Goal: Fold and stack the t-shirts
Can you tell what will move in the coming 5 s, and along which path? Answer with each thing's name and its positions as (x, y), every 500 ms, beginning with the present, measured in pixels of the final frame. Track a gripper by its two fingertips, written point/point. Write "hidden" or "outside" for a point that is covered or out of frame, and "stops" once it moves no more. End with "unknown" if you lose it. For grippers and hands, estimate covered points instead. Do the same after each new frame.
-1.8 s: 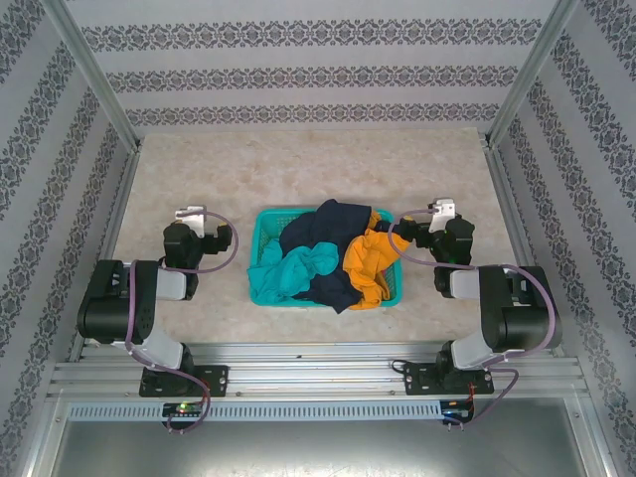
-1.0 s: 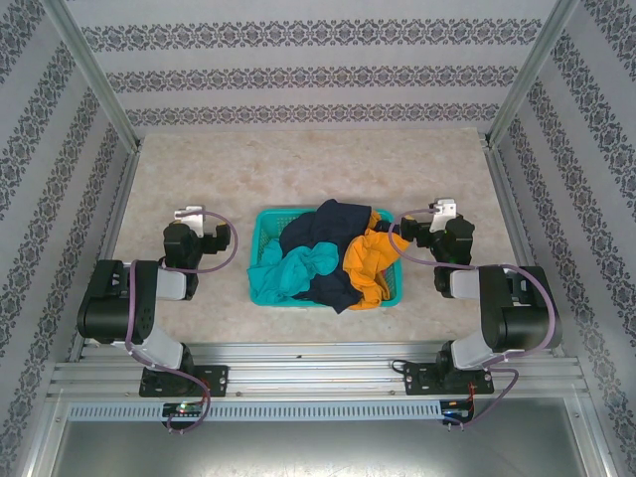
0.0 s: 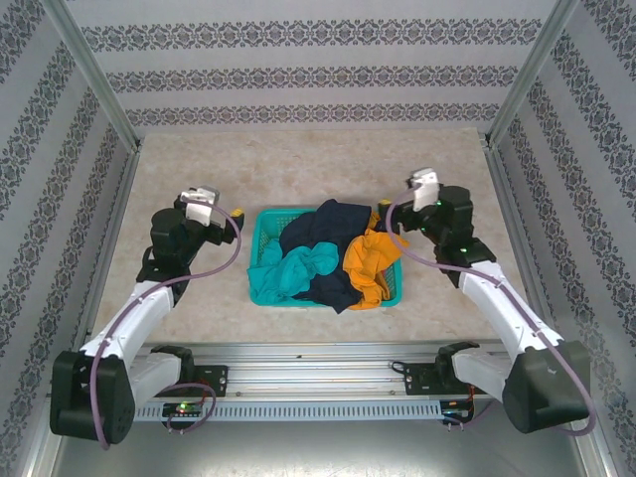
teal plastic basket: (326, 257) (326, 257) (325, 252) (325, 246) (363, 223) (414, 203) (465, 183) (480, 169) (484, 164) stops
orange t-shirt: (372, 262) (372, 262) (372, 256) (373, 249) (398, 230) (429, 215) (461, 201) (474, 187) (482, 180) (481, 182) (479, 185)
teal t-shirt: (288, 270) (288, 270) (288, 266) (287, 262) (327, 226) (380, 191) (434, 156) (452, 139) (457, 132) stops
navy t-shirt: (329, 248) (329, 248) (329, 242) (329, 236) (370, 213) (422, 194) (474, 176) (490, 166) (495, 161) (492, 162) (489, 163)
robot's left gripper: (208, 194)/(242, 208) (215, 211)/(246, 231) (216, 218)/(246, 237) (220, 227)/(249, 247) (243, 231)/(267, 254) (296, 230)/(314, 257) (331, 221)/(346, 248) (338, 216)/(353, 242) (341, 215)/(356, 241) (349, 208)/(363, 234) (383, 209)/(392, 237)
robot's right gripper: (401, 188)/(439, 183) (309, 259)/(328, 224) (319, 293)/(323, 266) (324, 279)/(325, 274) (355, 222)/(359, 219) (402, 184)/(406, 183) (432, 168)/(436, 167) (445, 153)/(449, 152) (449, 150)/(452, 149) (443, 128)/(471, 127) (492, 151)/(518, 166)

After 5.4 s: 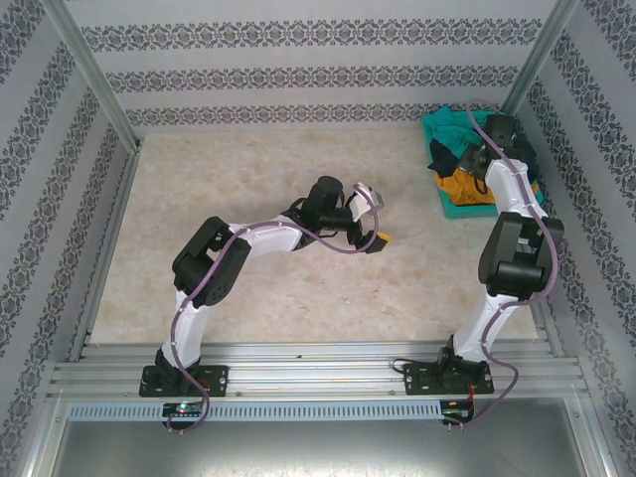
orange t-shirt: (479, 185) (482, 168) (485, 149) (483, 133) (462, 127) (393, 122) (328, 127) (330, 166) (331, 190) stops
teal t-shirt: (454, 130) (448, 126) (442, 123) (443, 124) (444, 124) hidden hidden hidden (455, 129) stops
navy t-shirt: (489, 163) (487, 154) (485, 146) hidden hidden (490, 161) stops
robot's left gripper: (384, 211)/(392, 240) (373, 215)/(383, 245) (366, 215)/(379, 243) (359, 215)/(372, 244) (334, 200)/(354, 224) (303, 191)/(325, 210) (236, 187)/(266, 198) (216, 224)/(248, 217) (236, 236)/(260, 219) (253, 234)/(265, 223) (260, 229)/(260, 229)
robot's right gripper: (494, 161)/(495, 161) (520, 118)/(522, 119) (540, 77)/(541, 78) (516, 70)/(517, 70) (515, 23)/(517, 24) outside outside (394, 141)/(414, 155) (402, 181)/(425, 196) (388, 218)/(408, 228) (387, 224)/(387, 224)

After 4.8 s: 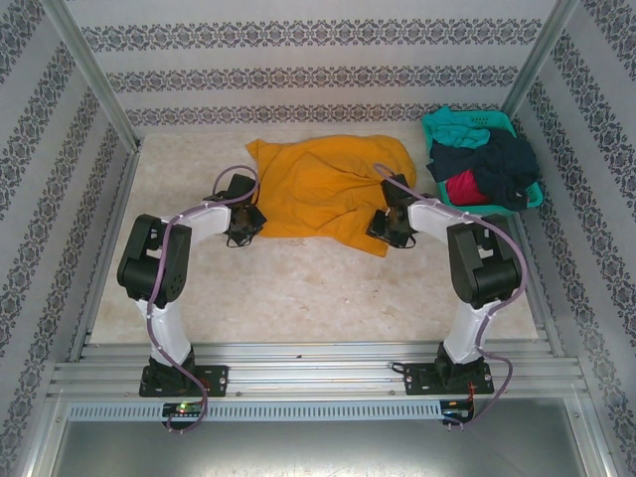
orange t-shirt: (331, 190) (328, 178) (326, 136) (305, 157) (280, 154) (314, 167) (321, 183) (325, 190) (328, 188) (338, 190) (346, 198)
robot's left gripper: (261, 229)/(261, 229) (257, 187)/(257, 187) (209, 93)/(209, 93) (190, 93)/(190, 93) (148, 85)/(149, 84) (280, 187)/(297, 180) (218, 202)/(246, 179) (179, 223)/(200, 195) (182, 231)/(203, 202) (194, 230)/(214, 202) (253, 239)/(275, 218)
robot's right gripper: (386, 226)/(397, 232) (400, 170)/(400, 170) (466, 71)/(466, 71) (457, 61)/(457, 61) (425, 14)/(425, 14) (456, 109)/(475, 126) (393, 146)/(422, 157) (284, 234)/(302, 218) (314, 230)/(315, 230) (380, 198)/(380, 198) (413, 226)/(413, 226)

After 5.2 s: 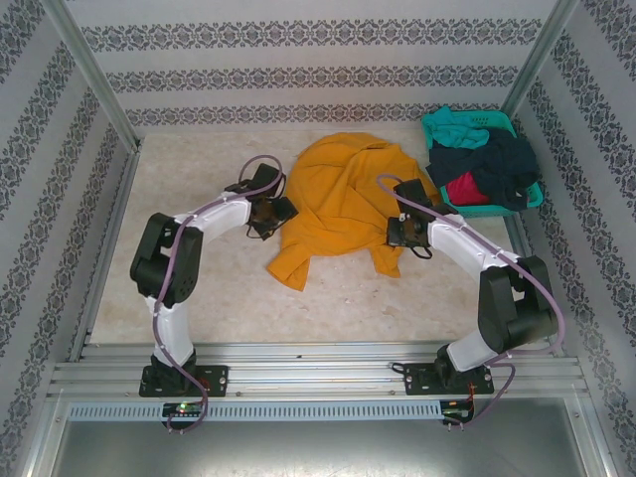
orange t-shirt: (350, 202) (327, 198) (301, 201) (294, 208) (301, 210) (301, 210) (301, 210) (297, 212) (290, 220) (289, 228) (290, 230)
robot's left gripper: (279, 230)/(295, 215) (288, 222)/(289, 222) (205, 167)/(205, 167) (255, 208)/(289, 206) (221, 250)/(241, 234) (231, 217)/(247, 205) (244, 211)/(249, 207) (238, 211)/(238, 211) (207, 250)/(207, 250) (199, 257)/(199, 257) (193, 263)/(193, 263)
robot's right gripper: (415, 227)/(415, 227) (413, 220)/(413, 220) (351, 197)/(351, 197) (389, 213)/(389, 213) (389, 215)/(389, 215) (388, 216)/(388, 216) (388, 216)/(388, 216) (382, 217)/(382, 217) (353, 233)/(377, 228) (373, 222)/(383, 223) (377, 189)/(385, 192)

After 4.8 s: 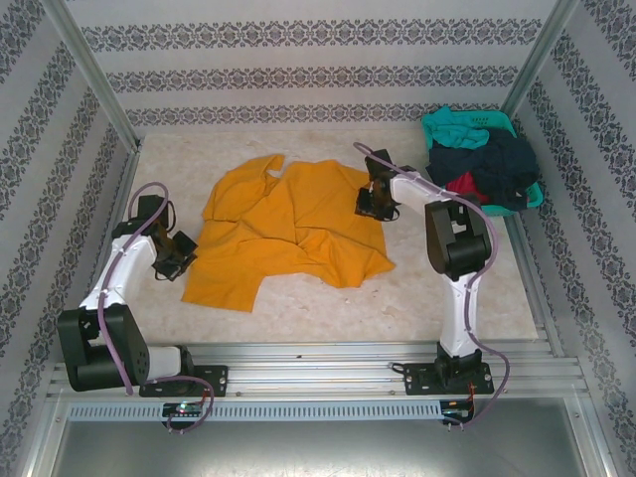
robot's left gripper: (195, 260)/(195, 259) (194, 265)/(194, 265) (196, 269)/(196, 268) (198, 266)/(198, 266) (198, 257)/(198, 257) (197, 245)/(197, 244) (198, 245)/(198, 245) (198, 245)/(198, 245) stops
robot's right gripper: (375, 205)/(383, 207) (376, 183)/(391, 189) (402, 238)/(418, 247) (397, 257)/(397, 257) (399, 204)/(400, 204) (343, 198)/(364, 199) (394, 232)/(413, 245) (405, 239)/(421, 252) (393, 243)/(403, 250) (418, 251)/(418, 251) (420, 265)/(437, 281)

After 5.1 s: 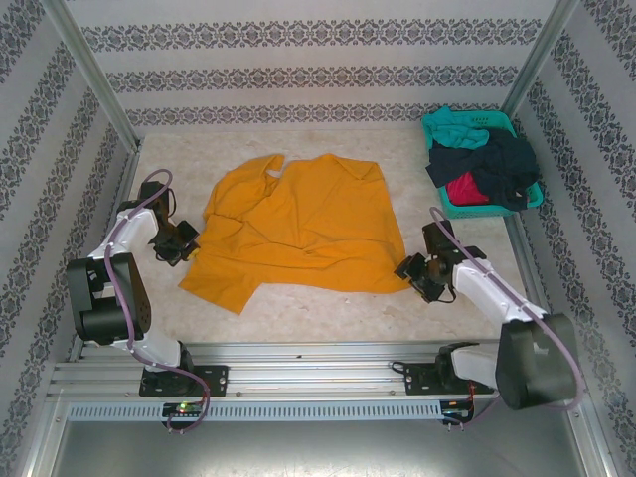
orange t-shirt: (297, 231) (297, 231) (297, 231) (297, 231) (297, 231) (298, 228) (298, 226) (298, 219) (296, 197) (298, 213) (299, 226)
robot's left gripper: (199, 250)/(199, 250) (186, 262)/(199, 249) (204, 272)/(219, 255) (212, 271)/(222, 257) (216, 260)/(217, 260) (207, 218)/(208, 218) (187, 252)/(188, 252) (195, 227)/(195, 227) (194, 163)/(195, 163) (190, 237)/(190, 237) (191, 227)/(191, 227)
robot's right gripper: (416, 268)/(431, 283) (412, 270)/(417, 275) (413, 269)/(414, 269) (413, 269)/(414, 269) (416, 267)/(416, 267) (430, 215)/(430, 215) (433, 240)/(433, 240) (418, 204)/(418, 204) (406, 147)/(406, 147) (432, 238)/(432, 238) (424, 226)/(424, 226)

